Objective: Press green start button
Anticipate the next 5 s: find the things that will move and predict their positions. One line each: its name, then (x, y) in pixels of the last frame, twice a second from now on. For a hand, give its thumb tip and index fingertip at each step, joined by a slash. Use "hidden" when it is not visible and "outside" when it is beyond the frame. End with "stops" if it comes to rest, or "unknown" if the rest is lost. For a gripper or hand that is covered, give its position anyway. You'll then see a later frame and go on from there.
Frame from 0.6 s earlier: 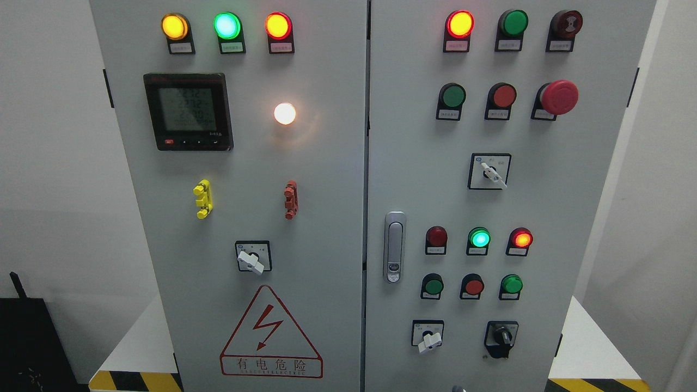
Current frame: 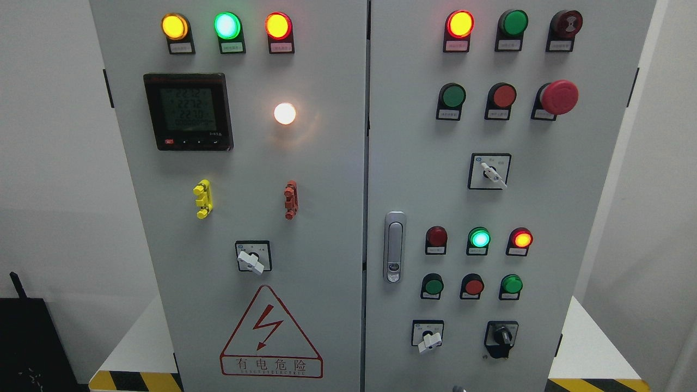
five-fingered robot hand: (449, 391)/(456, 389) (451, 391)/(462, 371) (454, 391)/(468, 354) (453, 391)/(471, 339) (448, 391)/(470, 327) (442, 390)/(477, 317) (441, 377)/(470, 309) (437, 364)/(462, 300) (429, 356)/(452, 296) (424, 350)/(445, 293) (420, 346)/(439, 289)

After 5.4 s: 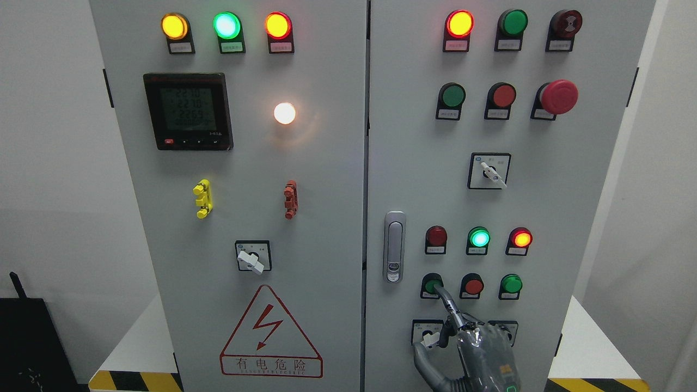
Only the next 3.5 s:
five-fingered robot hand: (417, 343)/(436, 285) (415, 341)/(433, 283) (415, 343)/(433, 286) (419, 353)/(437, 296) (430, 370)/(452, 312) (444, 381)/(469, 323) (450, 391)/(479, 340) (454, 391)/(470, 349)

